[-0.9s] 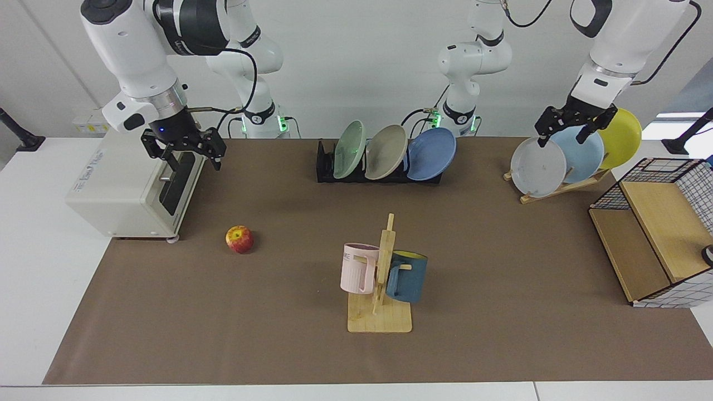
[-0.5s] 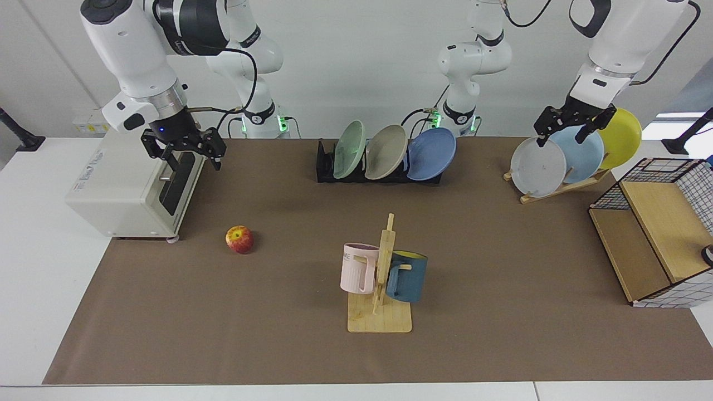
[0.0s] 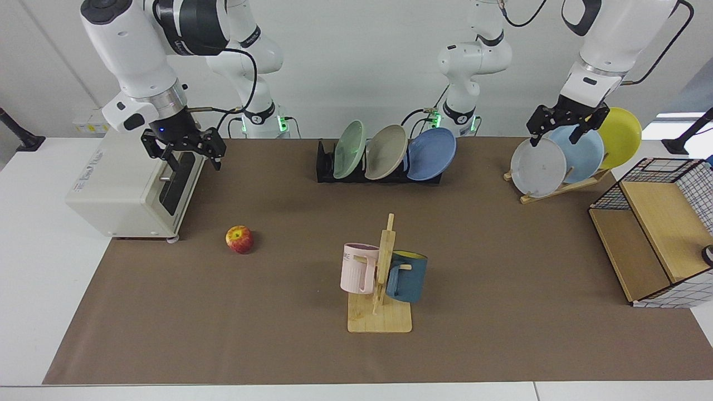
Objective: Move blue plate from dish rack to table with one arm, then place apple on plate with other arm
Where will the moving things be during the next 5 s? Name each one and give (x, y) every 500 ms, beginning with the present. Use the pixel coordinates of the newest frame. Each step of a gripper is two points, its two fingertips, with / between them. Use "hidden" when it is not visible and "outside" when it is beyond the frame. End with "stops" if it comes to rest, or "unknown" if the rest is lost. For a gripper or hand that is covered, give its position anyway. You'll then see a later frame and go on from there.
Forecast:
blue plate: (431, 154) (431, 154) (431, 154) (431, 154) (431, 154) (431, 154) (431, 154) (432, 153) (436, 150) (445, 153) (445, 178)
red apple: (238, 239) (238, 239) (238, 239) (238, 239) (238, 239) (238, 239) (238, 239) (234, 237) (224, 220) (218, 209) (216, 206)
robot's left gripper: (534, 144)/(571, 141) (537, 140)/(573, 136) (491, 150)/(526, 144) (460, 148)/(491, 141) (448, 143)/(477, 136) (441, 145)/(470, 139) (442, 149)/(466, 144) (451, 150)/(457, 149) (457, 143)/(459, 142) (465, 131)/(467, 130) (474, 166)/(477, 165)
robot's right gripper: (178, 169)/(217, 168) (178, 169)/(217, 168) (178, 169)/(217, 168) (188, 178)/(226, 177) (210, 208)/(243, 207) (216, 232)/(248, 232) (224, 242)/(254, 242) (226, 245)/(250, 245) (214, 232)/(240, 232) (208, 212)/(235, 212) (207, 212)/(234, 212)

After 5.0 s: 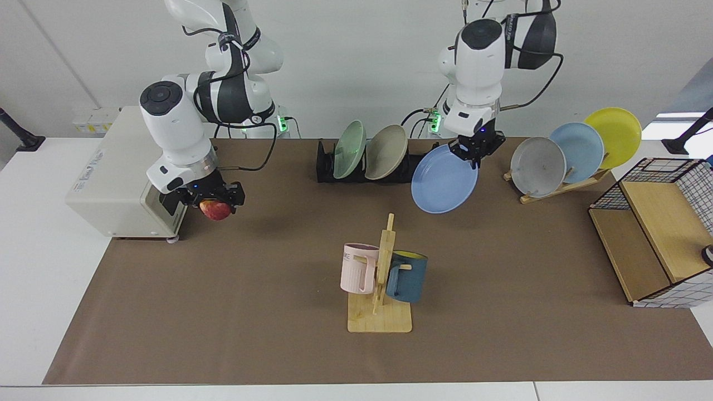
blue plate: (444, 179) (409, 196) (373, 205) (371, 208) stops
red apple: (216, 206) (216, 206) (217, 206) (223, 206) (246, 206) (276, 209) (327, 202) (358, 205) (368, 207) stops
robot's left gripper: (473, 167)/(476, 167) (438, 189)/(440, 188) (401, 201)/(404, 201) (399, 203)/(401, 204) (391, 203)/(410, 204) (404, 202)/(429, 203) (430, 193)/(459, 191) (452, 184)/(483, 179) (509, 170)/(543, 167) (532, 155)/(568, 153) (539, 144)/(575, 141)
robot's right gripper: (207, 212)/(234, 212) (207, 212)/(234, 212) (208, 211)/(234, 212) (212, 211)/(238, 211) (236, 211)/(262, 212) (266, 213)/(291, 215) (315, 205)/(338, 210) (352, 205)/(373, 211) (356, 206)/(380, 214) (351, 203)/(379, 211) (280, 208)/(315, 210)

